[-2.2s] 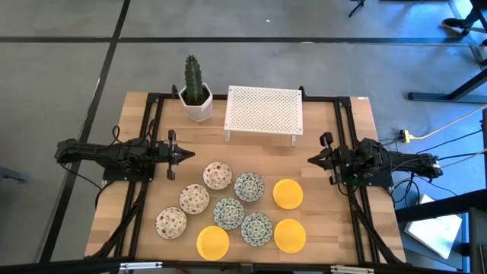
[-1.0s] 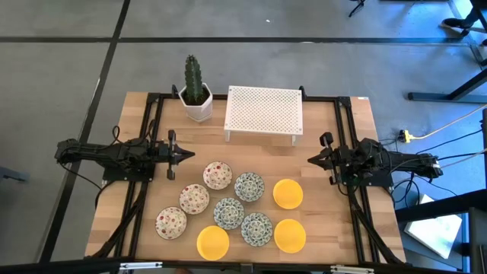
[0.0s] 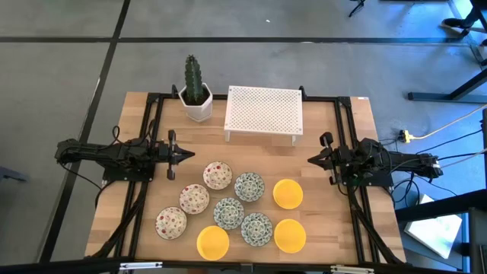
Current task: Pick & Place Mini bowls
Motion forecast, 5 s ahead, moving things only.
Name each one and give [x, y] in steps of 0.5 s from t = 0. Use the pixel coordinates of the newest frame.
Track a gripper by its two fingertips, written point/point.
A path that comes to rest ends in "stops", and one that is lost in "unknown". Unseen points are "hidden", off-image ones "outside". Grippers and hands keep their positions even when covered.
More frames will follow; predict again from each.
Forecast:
robot's left gripper: [195, 154]/[195, 155] [195, 154]/[195, 155] [195, 154]/[195, 155] [195, 154]/[195, 155] [195, 154]/[195, 155] [195, 154]/[195, 155] [195, 154]/[195, 154] [191, 149]/[191, 149] [185, 141]/[185, 141] [189, 144]/[189, 145] [202, 139]/[202, 140]
robot's right gripper: [307, 161]/[307, 160] [307, 161]/[307, 160] [307, 161]/[307, 160] [310, 173]/[310, 172] [310, 173]/[310, 172] [310, 173]/[310, 172] [310, 173]/[310, 172] [310, 163]/[310, 162] [317, 151]/[317, 150] [313, 145]/[313, 145] [308, 146]/[308, 145]

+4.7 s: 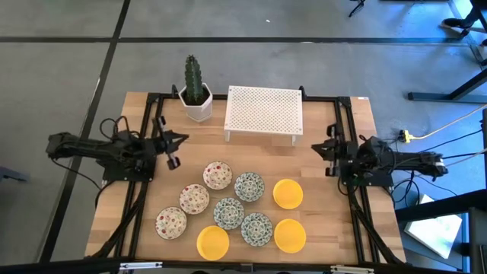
floral mini bowl with green outside: [218, 175] [218, 175] [218, 175] [218, 175] [218, 175] [218, 175] [218, 175] [217, 175] [217, 175] [214, 171] [210, 159]
robot's left gripper: [190, 136]/[191, 136] [205, 141]/[205, 141] [206, 144]/[206, 145] [206, 149]/[206, 149] [207, 131]/[207, 131] [212, 150]/[213, 158] [217, 155]/[217, 168] [216, 159]/[216, 170] [216, 162]/[216, 165] [220, 156]/[220, 156] [208, 135]/[208, 135]
robot's right gripper: [310, 147]/[310, 146] [306, 146]/[306, 146] [306, 150]/[306, 150] [306, 150]/[306, 149] [308, 146]/[308, 145] [307, 147]/[307, 146] [306, 147]/[307, 146] [306, 150]/[306, 149] [305, 151]/[305, 150] [304, 151]/[304, 151] [304, 155]/[304, 154]

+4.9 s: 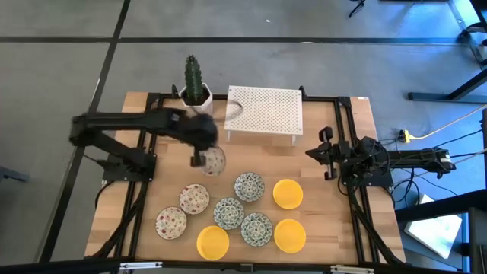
floral mini bowl with green outside: [211, 161] [208, 154] [206, 147] [209, 127] [224, 97] [240, 93] stops
robot's left gripper: [213, 143]/[213, 143] [201, 141]/[201, 142] [202, 140]/[202, 140] [198, 110]/[198, 110] [224, 77]/[224, 78] [237, 82]/[237, 82] [237, 84]/[237, 84] [235, 85]/[235, 85] [237, 88]/[238, 89] [236, 88]/[237, 91] [235, 83]/[238, 90]

